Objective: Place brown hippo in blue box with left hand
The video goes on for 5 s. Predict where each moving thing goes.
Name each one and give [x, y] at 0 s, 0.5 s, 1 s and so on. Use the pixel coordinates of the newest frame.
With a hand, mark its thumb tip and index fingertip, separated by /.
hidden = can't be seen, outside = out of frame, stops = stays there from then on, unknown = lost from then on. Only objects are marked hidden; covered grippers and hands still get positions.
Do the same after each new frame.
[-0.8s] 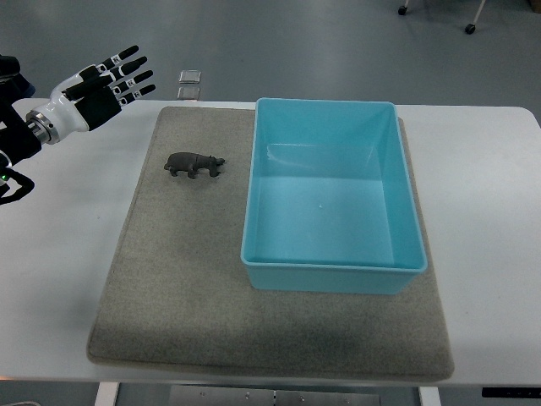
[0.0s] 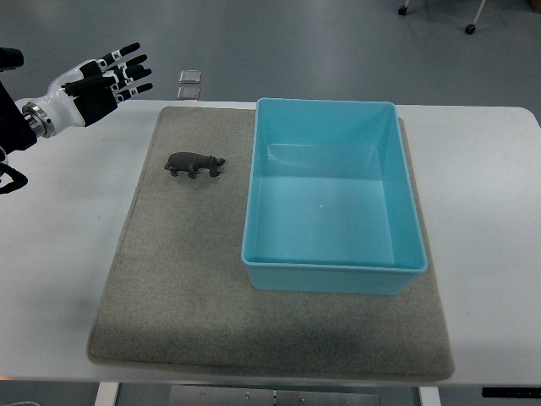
left robot hand: [143, 69]/[139, 45] [156, 108]/[160, 70] [168, 147]/[182, 95] [175, 170]/[197, 114] [179, 174]/[203, 124] [184, 177]/[206, 132] [186, 174]/[206, 136] [186, 173]/[202, 147] [186, 171]/[199, 155] stops

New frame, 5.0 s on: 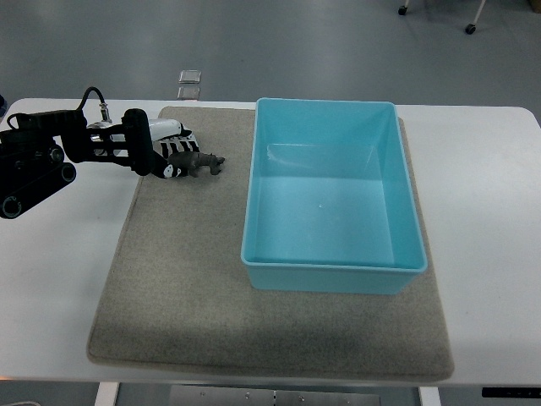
brown toy hippo: [194, 162] [194, 142] [193, 122] [206, 109] [283, 130] [319, 153] [322, 178] [319, 192] stops
left robot hand: [188, 172]/[200, 156] [186, 152]/[198, 134] [185, 133]/[196, 113] [198, 120]/[209, 99] [272, 140]/[289, 120] [307, 162]/[325, 143] [305, 164]/[330, 121] [270, 113]/[289, 47] [204, 56]/[196, 21] [166, 45]/[159, 29] [149, 59]/[150, 48]

